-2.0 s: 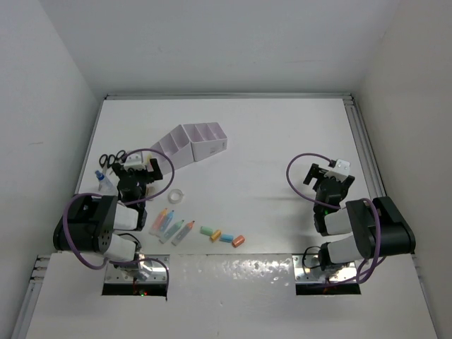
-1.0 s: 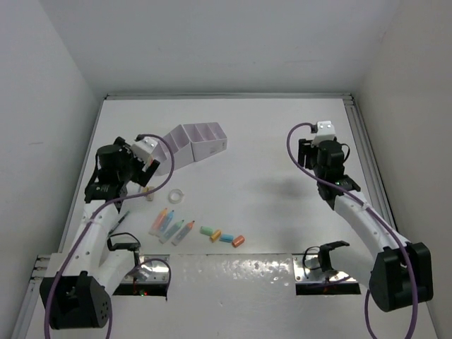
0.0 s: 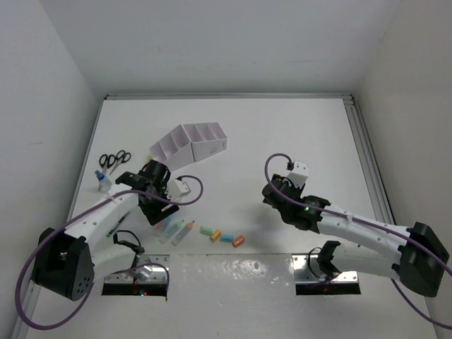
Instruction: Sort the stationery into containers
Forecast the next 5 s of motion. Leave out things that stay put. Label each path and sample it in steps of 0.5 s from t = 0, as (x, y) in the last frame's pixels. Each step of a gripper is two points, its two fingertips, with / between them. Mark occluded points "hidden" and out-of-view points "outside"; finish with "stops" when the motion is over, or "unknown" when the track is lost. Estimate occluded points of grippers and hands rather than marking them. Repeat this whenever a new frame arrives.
robot's left gripper: (149, 204)/(157, 220) (152, 209)/(159, 220) (151, 212)/(157, 223) (153, 218)/(155, 222) (151, 205)/(153, 208) (149, 173)/(153, 176) (148, 167)/(152, 169) (148, 167)/(152, 169) (146, 166)/(150, 168) (145, 168)/(149, 169) (148, 173)/(152, 175)
robot's right gripper: (270, 190)/(283, 194) (275, 196)/(287, 200) (279, 197)/(291, 201) (275, 201)/(289, 205) (272, 198)/(285, 206) (249, 217)/(261, 224) (241, 229)/(253, 235) (236, 233)/(247, 239) (242, 235)/(250, 239) (242, 234)/(251, 239) (236, 214)/(247, 220)

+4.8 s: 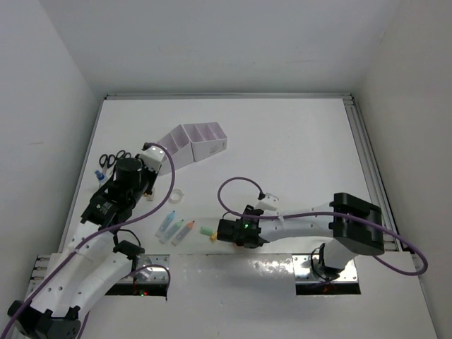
robot's left gripper: (146, 170)/(150, 172) (152, 180)/(156, 182) (164, 184)/(167, 187) (159, 179)/(162, 182) (158, 178)/(161, 181) (156, 178)/(160, 180) (155, 178)/(159, 180) (155, 178)/(158, 181) (155, 178)/(159, 181) (156, 177)/(160, 180) (167, 174)/(170, 177)
robot's right gripper: (246, 226)/(257, 231) (219, 208)/(230, 213) (214, 210)/(224, 213) (216, 213)/(225, 216) (215, 218)/(224, 222) (215, 223)/(224, 227) (216, 225)/(224, 230) (218, 228)/(225, 231) (218, 229)/(225, 232) (221, 228)/(224, 230) (220, 186)/(224, 186)

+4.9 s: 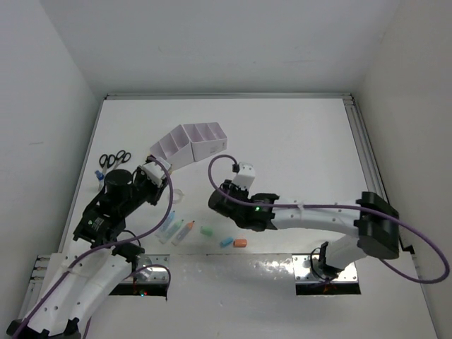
light orange highlighter: hidden (181, 172) (192, 164) (197, 159) (198, 156) (199, 155) (199, 156) (196, 157) hidden hidden hidden
yellow-orange cap: hidden (203, 154) (202, 140) (202, 137) (201, 141) (201, 143) (202, 143) (198, 146) (196, 148) (197, 151) (196, 153)
robot's left gripper: (164, 177)/(168, 179) (180, 172)/(183, 175) (193, 166)/(196, 168) (195, 161)/(198, 163) (196, 159)/(199, 162) (196, 156)/(200, 158) (198, 158)/(201, 160) (192, 159)/(195, 162) (193, 160)/(196, 163) (191, 162)/(194, 165) (190, 166)/(193, 169)
robot's right gripper: (221, 198)/(224, 198) (205, 143)/(209, 142) (202, 126)/(206, 124) (203, 127)/(206, 125) (203, 132)/(206, 130) (202, 134)/(205, 133) (202, 139)/(206, 138) (197, 147)/(200, 146) (192, 151)/(195, 150) (193, 154)/(196, 153) (194, 157)/(197, 156)

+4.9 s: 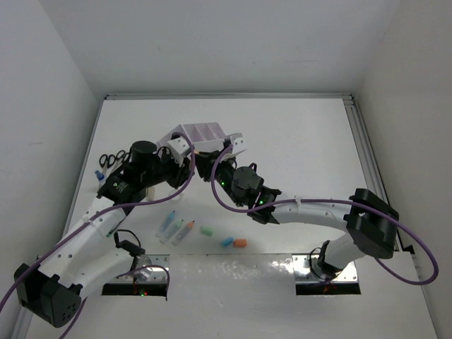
light orange highlighter: hidden hidden hidden hidden (199, 176) (202, 182) (210, 168) (203, 163) stops
yellow-orange cap: (196, 153) (196, 153) (197, 153) (198, 154) (200, 162) (204, 168) (212, 154) (207, 150) (206, 149) (206, 150) hidden
robot's left gripper: (190, 165)/(193, 168) (190, 166)/(193, 169) (191, 165)/(194, 168) (191, 166)/(194, 169) (193, 154)/(199, 165) (190, 153)/(198, 170) (195, 159)/(204, 177) (201, 162)/(209, 177) (204, 162)/(207, 166) stops
robot's right gripper: (194, 157)/(197, 156) (193, 157)/(196, 156) (190, 158)/(195, 156) (191, 162)/(194, 161) (198, 173)/(200, 172) (202, 174)/(205, 173) (208, 160)/(211, 159) (200, 155)/(203, 154) (199, 155)/(202, 154) (200, 154)/(211, 150) (201, 146)/(210, 143)

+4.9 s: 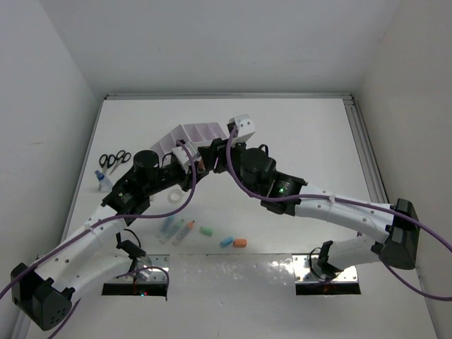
light orange highlighter: (201, 165) (201, 165) hidden hidden hidden hidden (222, 116) (222, 119) (220, 125) (218, 130) (218, 133)
robot's left gripper: (205, 165)/(208, 169) (205, 165)/(208, 169) (203, 166)/(206, 170) (202, 166)/(205, 170) (203, 165)/(206, 169) (181, 147)/(202, 164) (144, 150)/(171, 155) (143, 150)/(169, 154) (142, 148)/(168, 153) (147, 148)/(172, 155) (177, 168)/(183, 177)
robot's right gripper: (200, 146)/(211, 143) (201, 148)/(204, 146) (200, 151)/(203, 150) (198, 152)/(203, 150) (197, 155)/(201, 154) (220, 114)/(223, 113) (220, 101)/(223, 100) (218, 114)/(221, 113) (216, 122)/(220, 121) (215, 124)/(227, 122) (235, 123)/(239, 122)

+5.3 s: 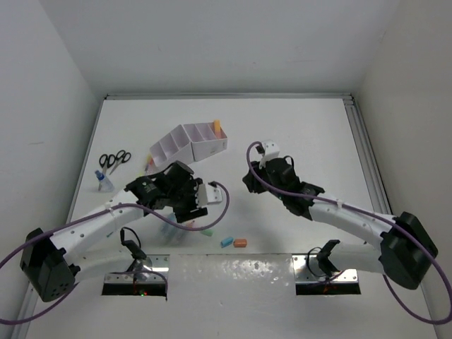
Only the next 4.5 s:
grey highlighter with dark orange tip: (183, 232) (183, 232) (183, 232) (183, 233) (184, 234) (187, 231) (196, 206) hidden hidden hidden
dark orange cap: (240, 243) (240, 243) (240, 243) (240, 243) (240, 243) (240, 243) (240, 243) hidden hidden (242, 215)
robot's left gripper: (192, 199)/(195, 214) (197, 189)/(203, 194) (192, 208)/(205, 214) (182, 225)/(193, 228) (181, 231)/(189, 233) (185, 231)/(188, 232) (193, 185)/(197, 187) (165, 158)/(170, 159) (161, 160)/(165, 161) (159, 161)/(163, 162)
robot's right gripper: (245, 177)/(250, 176) (269, 195)/(275, 195) (277, 202)/(284, 202) (279, 205)/(287, 205) (285, 206)/(292, 206) (287, 207)/(295, 207) (265, 210)/(273, 215) (241, 236)/(250, 241) (232, 238)/(241, 243) (239, 223)/(245, 228)

